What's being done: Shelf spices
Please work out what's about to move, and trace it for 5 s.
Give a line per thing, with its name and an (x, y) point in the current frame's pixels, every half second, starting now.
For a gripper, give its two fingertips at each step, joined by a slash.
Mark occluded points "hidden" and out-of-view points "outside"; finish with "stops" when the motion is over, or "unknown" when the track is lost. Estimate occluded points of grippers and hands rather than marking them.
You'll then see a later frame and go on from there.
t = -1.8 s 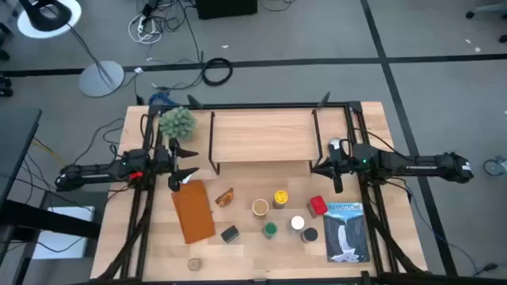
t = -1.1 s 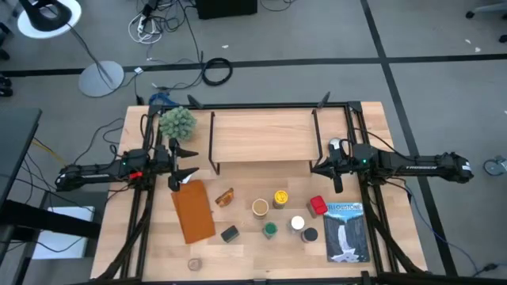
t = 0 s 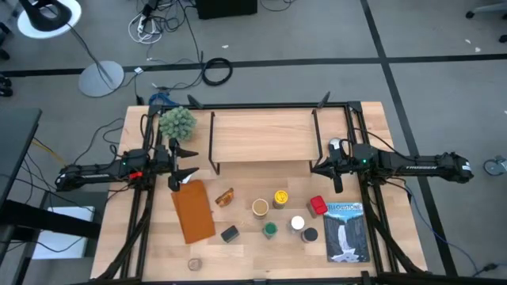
robot's left gripper: (198, 154)/(199, 168) (198, 154)/(199, 168) (198, 154)/(199, 168) (198, 154)/(199, 168) (198, 154)/(199, 168) (198, 154)/(199, 168) (198, 154)/(199, 168) (194, 146)/(195, 158) (198, 160)/(197, 170) (210, 176)/(211, 187) (219, 187)/(222, 197)

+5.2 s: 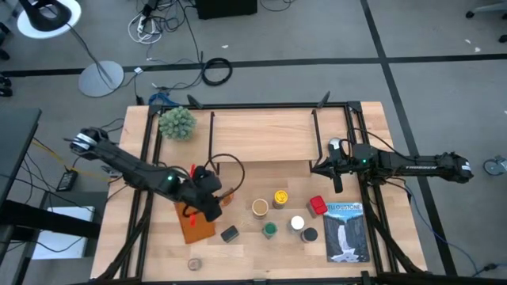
orange spice pouch: (225, 197) (224, 196) (227, 160) (227, 127) (226, 119) (226, 114) (227, 115) (232, 114) stops
robot's left gripper: (220, 187)/(224, 196) (225, 190)/(225, 190) (228, 162)/(228, 162) (225, 114)/(225, 114) (225, 103)/(225, 103) (226, 105)/(226, 106) (227, 106)/(227, 106) (233, 104)/(233, 104) (232, 108)/(232, 108) stops

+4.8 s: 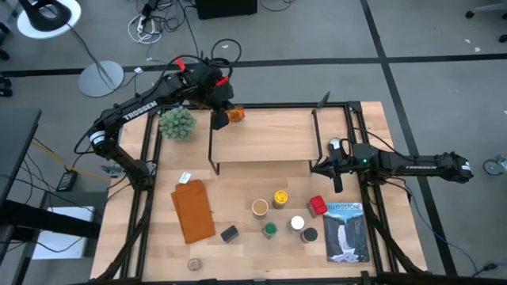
robot's left gripper: (234, 107)/(234, 107) (236, 111)/(236, 111) (235, 110)/(235, 110) (233, 109)/(233, 109) (233, 110)/(233, 110) (233, 112)/(233, 112) (234, 111)/(234, 111) (234, 109)/(234, 112) (224, 106)/(225, 109) (200, 129)/(201, 132) (196, 156)/(196, 159)

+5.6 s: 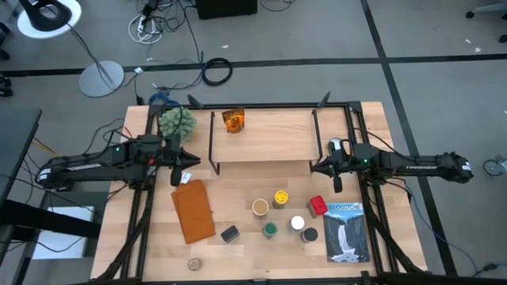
robot's left gripper: (201, 159)/(201, 161) (201, 157)/(201, 160) (201, 155)/(202, 158) (201, 155)/(202, 158) (201, 156)/(202, 158) (201, 157)/(202, 160) (201, 168)/(201, 171) (201, 183)/(201, 184) (210, 194)/(210, 195) stops
robot's right gripper: (310, 169)/(310, 168) (310, 168)/(310, 167) (310, 169)/(310, 168) (311, 175)/(311, 175) (304, 188)/(304, 188) (271, 199)/(271, 196) (256, 213)/(255, 197) (254, 208)/(254, 192) (259, 211)/(259, 195) (258, 216)/(259, 200) (257, 217)/(257, 197)

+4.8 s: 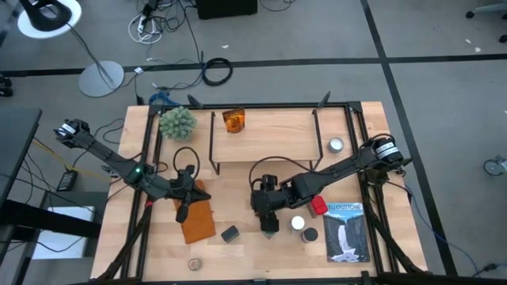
tan-topped spice container: (260, 209) (260, 209) (260, 209) (260, 209) (260, 209) (260, 209) (260, 208) (262, 206) (265, 197) (273, 170) (283, 143)
robot's right gripper: (257, 215)/(257, 198) (257, 216)/(257, 195) (259, 215)/(260, 195) (260, 213)/(262, 196) (258, 212)/(260, 197) (258, 212)/(260, 197) (259, 213)/(260, 198) (259, 213)/(260, 198) (261, 206)/(263, 191) (270, 179)/(273, 164) (284, 139)/(289, 124)

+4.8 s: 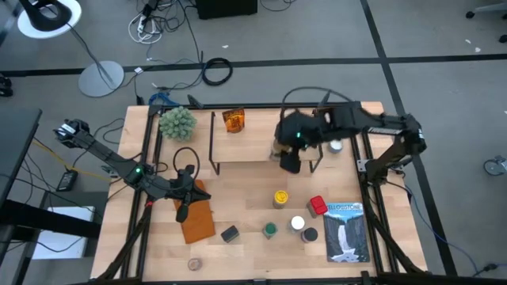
tan-topped spice container: (280, 148) (288, 135) (297, 121) (303, 114) stops
robot's right gripper: (276, 154)/(280, 138) (288, 123)/(294, 110) (295, 115)/(300, 105) (300, 116)/(305, 105) (300, 118)/(305, 106) (300, 120)/(305, 108) (300, 120)/(305, 109) (299, 119)/(306, 105) (300, 113)/(307, 99) (327, 124)/(335, 112) (304, 173)/(306, 162)

